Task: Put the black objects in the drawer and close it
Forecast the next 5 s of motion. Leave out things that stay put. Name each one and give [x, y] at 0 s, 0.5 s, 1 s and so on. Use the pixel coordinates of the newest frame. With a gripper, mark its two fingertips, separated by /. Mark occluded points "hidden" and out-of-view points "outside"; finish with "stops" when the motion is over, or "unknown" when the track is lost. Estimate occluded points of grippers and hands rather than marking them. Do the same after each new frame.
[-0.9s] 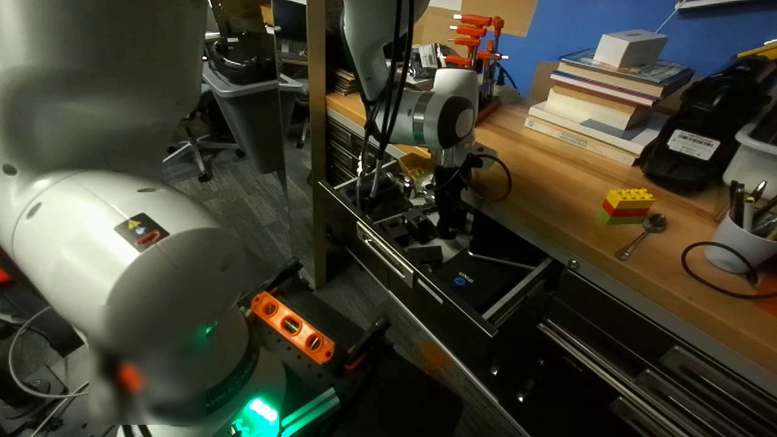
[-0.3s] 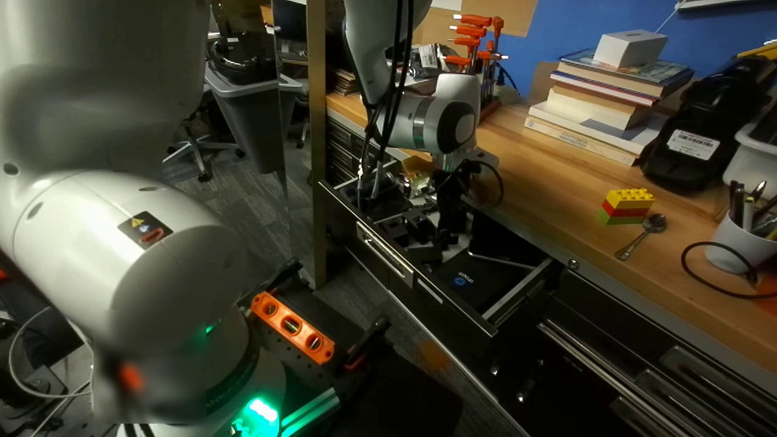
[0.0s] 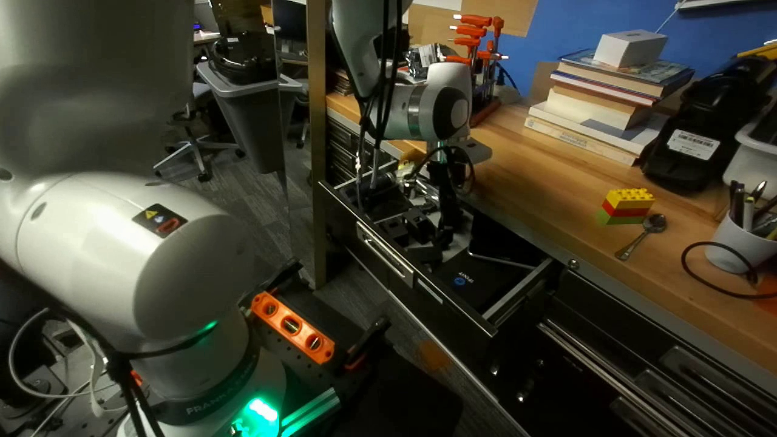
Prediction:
black metal drawer: [431, 251] [431, 251] [431, 251] [433, 250] [440, 245] [448, 241] [456, 238] [463, 234] [465, 233] stops
gripper: [448, 237]/[445, 220] [402, 224]/[417, 213] [356, 233]/[382, 224] [362, 238]/[389, 224] [376, 235]/[402, 217] [393, 218]/[414, 197] [402, 205]/[419, 184] [387, 199]/[409, 183] [361, 211]/[388, 202] [366, 245]/[390, 239] [379, 254]/[403, 245]

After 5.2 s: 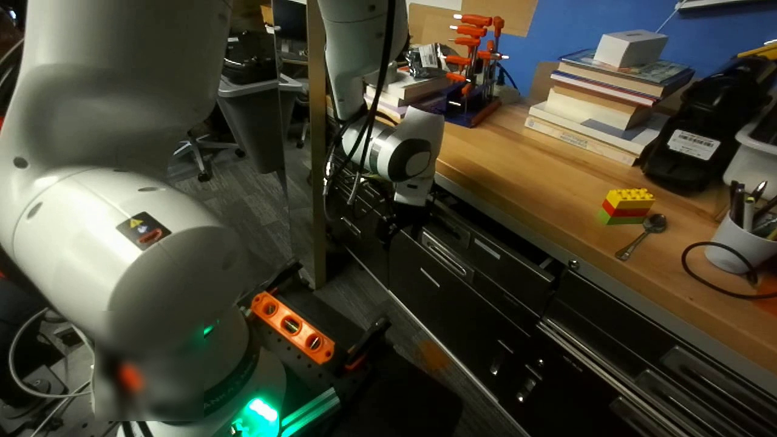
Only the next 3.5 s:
gripper: [386, 250]/[411, 239] [400, 240]/[423, 228] [402, 244]/[424, 231] [409, 251]/[430, 239] [432, 237]/[438, 222] [466, 187]/[450, 171] [461, 126]/[421, 117] [457, 116]/[399, 102]

